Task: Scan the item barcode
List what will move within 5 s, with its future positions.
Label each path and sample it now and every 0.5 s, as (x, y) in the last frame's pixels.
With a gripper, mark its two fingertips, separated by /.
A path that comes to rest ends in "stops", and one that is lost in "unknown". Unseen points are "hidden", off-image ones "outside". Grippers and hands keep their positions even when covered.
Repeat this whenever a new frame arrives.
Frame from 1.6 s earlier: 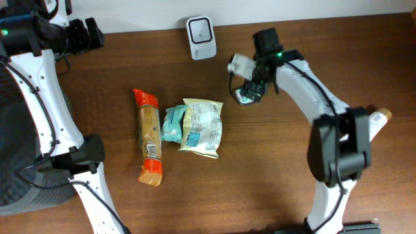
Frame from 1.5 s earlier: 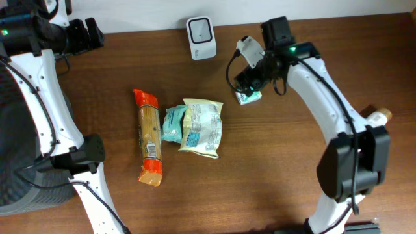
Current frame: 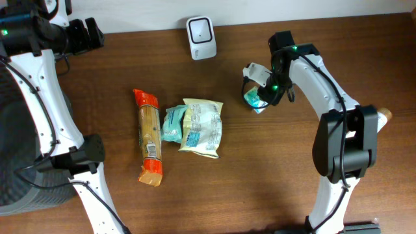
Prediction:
small teal tissue pack: (256, 99) (245, 102) (233, 104) (226, 75) (223, 42) hidden hidden (280, 45) (329, 109) (339, 122) (339, 122)
robot's right gripper: (267, 100)/(268, 98) (259, 99)/(271, 102) (245, 103)/(245, 104) (238, 76)/(238, 76) (240, 38)/(240, 38) (222, 11)/(222, 11) (213, 22)/(214, 22) (300, 48)/(300, 49) (338, 110)/(358, 122) (213, 96)/(235, 87) (181, 164)/(201, 154)

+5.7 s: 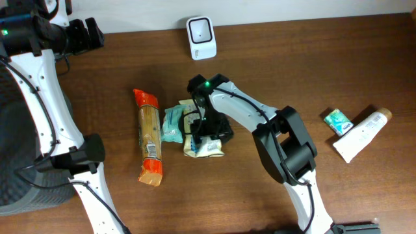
cream snack bag: (202, 129) (217, 116) (221, 123) (219, 129) (231, 114) (254, 103) (246, 124) (237, 145) (230, 128) (222, 55) (204, 8)
teal wipes packet: (174, 124) (173, 134) stops
robot's right gripper: (202, 146)/(221, 143) (233, 119)/(233, 119) (236, 128)/(242, 104) (230, 112)/(249, 120) (230, 97)/(230, 97) (252, 78)/(252, 78) (244, 107)/(262, 106) (230, 130)/(245, 123) (239, 125)/(239, 125) (248, 38)/(248, 38) outside

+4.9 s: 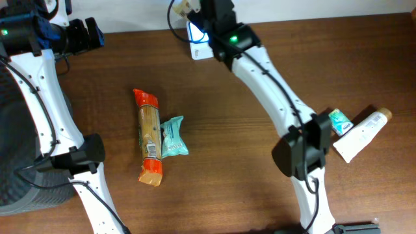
small teal tissue pack: (339, 122) (339, 122) (339, 122) (339, 122) (339, 122) hidden hidden (350, 120) (363, 119) stops
cream snack bag: (203, 8) (207, 11) (207, 9) (211, 8) (306, 77) (307, 105) (280, 118) (309, 117) (331, 117) stops
teal wipes packet: (172, 136) (172, 136) (172, 136) (172, 136) (172, 136) (172, 136) (172, 136) (172, 136) (172, 136) (179, 133) (191, 128)
white tube with tan cap: (362, 135) (362, 135) (362, 135) (362, 135) (362, 135) (362, 135) (362, 135) (369, 138) (374, 139) stops
robot's right gripper: outside outside outside (221, 0)/(221, 0) (336, 66)/(336, 66) (359, 93)/(377, 105) (257, 91)/(268, 91) (304, 117)/(316, 121) (212, 108)/(223, 107) (179, 139)/(181, 139) (234, 124)/(237, 122)

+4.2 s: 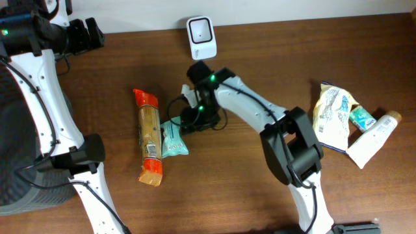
teal wipes packet: (172, 136) (184, 131) (196, 126) (207, 122) (214, 123) (221, 122) (230, 117) (239, 112) (241, 105) (239, 75) (214, 19)
robot's right gripper: (185, 132)/(198, 129) (197, 136)/(197, 136) (209, 130)/(225, 117) (225, 119)/(227, 117) (210, 124)/(210, 124) (229, 109)/(243, 104) (205, 123)/(209, 118) (246, 96)/(263, 99) (244, 107)/(249, 110) (257, 62)/(257, 62) outside

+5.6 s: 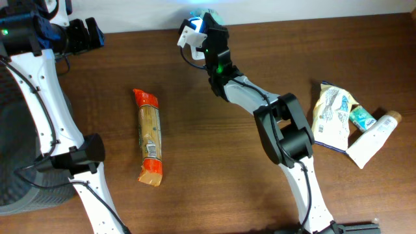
teal wipes packet: (206, 18) (266, 57) (289, 131) stops
orange-ended spaghetti pack: (150, 138) (150, 138) (150, 138) (149, 138) (144, 141) (133, 153) (188, 142) (179, 144) (213, 72) (223, 23) (197, 25)
robot's right gripper: (214, 13)/(214, 13) (313, 74)/(313, 74) (308, 107)/(328, 114) (155, 125)/(169, 119) (154, 124)/(166, 123) (142, 141)/(142, 141) (176, 135)/(195, 122) (177, 140)/(186, 137) (222, 65)/(223, 65) outside (199, 23)/(199, 22)

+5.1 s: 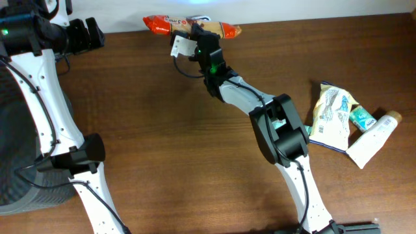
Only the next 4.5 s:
teal wipes packet: (289, 131) (289, 131) (289, 131) (276, 128) stops
orange-ended spaghetti pack: (192, 27) (190, 21) (320, 110) (310, 120) stops
robot's left gripper: (81, 43)/(114, 33) (81, 43)/(114, 33) (81, 43)/(114, 33) (81, 43)/(114, 33) (81, 43)/(114, 33) (81, 43)/(114, 33) (65, 34)/(101, 25) (76, 85)/(116, 82) (99, 150)/(135, 150) (99, 148)/(136, 149)
robot's right gripper: (201, 24)/(201, 23) (203, 22)/(203, 21) (326, 108)/(326, 108) (335, 81)/(385, 71) (316, 112)/(364, 103) (287, 145)/(321, 136) stops

